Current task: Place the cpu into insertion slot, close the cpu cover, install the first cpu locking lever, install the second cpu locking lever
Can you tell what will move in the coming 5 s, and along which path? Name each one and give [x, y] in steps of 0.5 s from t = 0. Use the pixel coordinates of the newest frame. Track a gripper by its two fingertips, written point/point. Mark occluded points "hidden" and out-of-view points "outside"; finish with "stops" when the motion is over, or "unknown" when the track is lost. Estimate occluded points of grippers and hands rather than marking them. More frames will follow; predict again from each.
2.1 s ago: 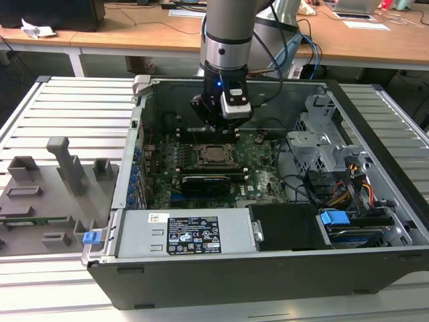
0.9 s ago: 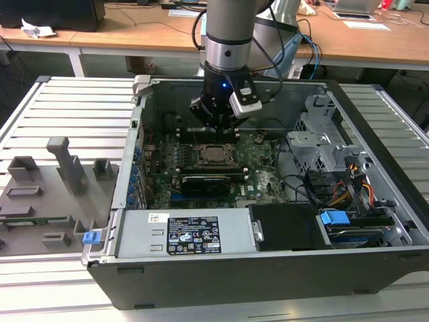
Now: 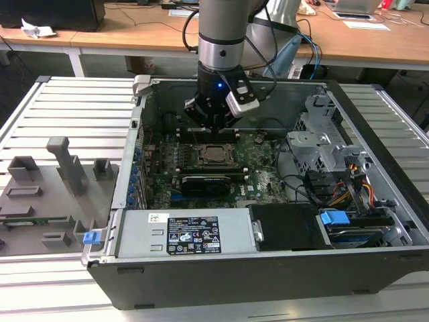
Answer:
gripper: [214, 142]/[214, 142] [211, 141]/[211, 141] [210, 138]/[210, 138] [201, 138]/[200, 138] [196, 137]/[195, 137] [190, 136]/[190, 136] [187, 134]/[187, 134] [184, 133]/[184, 133] [184, 131]/[184, 131] [184, 130]/[184, 130] [189, 129]/[189, 129]

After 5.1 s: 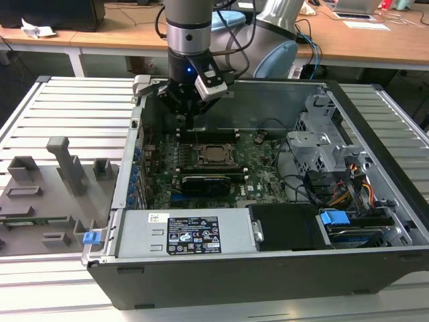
metal cpu locking lever: [196, 137] [200, 137] [203, 138] [207, 138] [210, 139] stops
gripper: [190, 129]/[189, 129] [193, 129]/[193, 129] [200, 130]/[200, 130] [209, 131]/[209, 131] [210, 130]/[210, 130] [213, 134]/[213, 134] [215, 135]/[214, 135] [214, 135]/[214, 135] [215, 135]/[215, 135] [216, 136]/[216, 136] [218, 137]/[218, 137]

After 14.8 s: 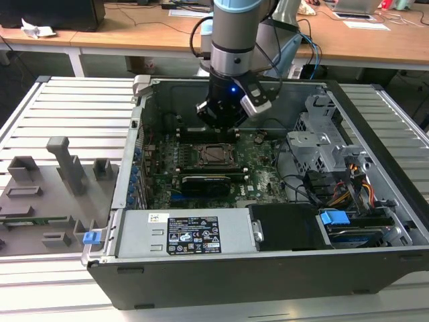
gripper: [222, 142]/[222, 142] [223, 141]/[223, 141] [224, 144]/[223, 144] [224, 147]/[224, 147] [224, 146]/[224, 146] [225, 150]/[225, 150] [226, 154]/[225, 154] [226, 157]/[226, 157] [223, 159]/[223, 159] [214, 160]/[213, 160] [209, 163]/[209, 163]

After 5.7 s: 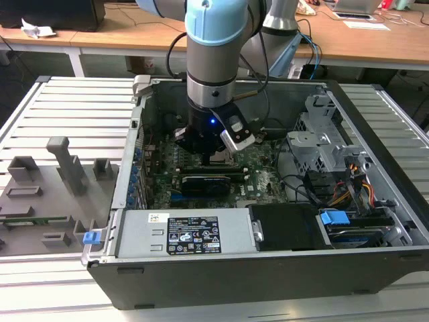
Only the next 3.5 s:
gripper: [206, 163]/[206, 163] [202, 165]/[202, 165] [201, 167]/[201, 167] [199, 166]/[199, 166] stops

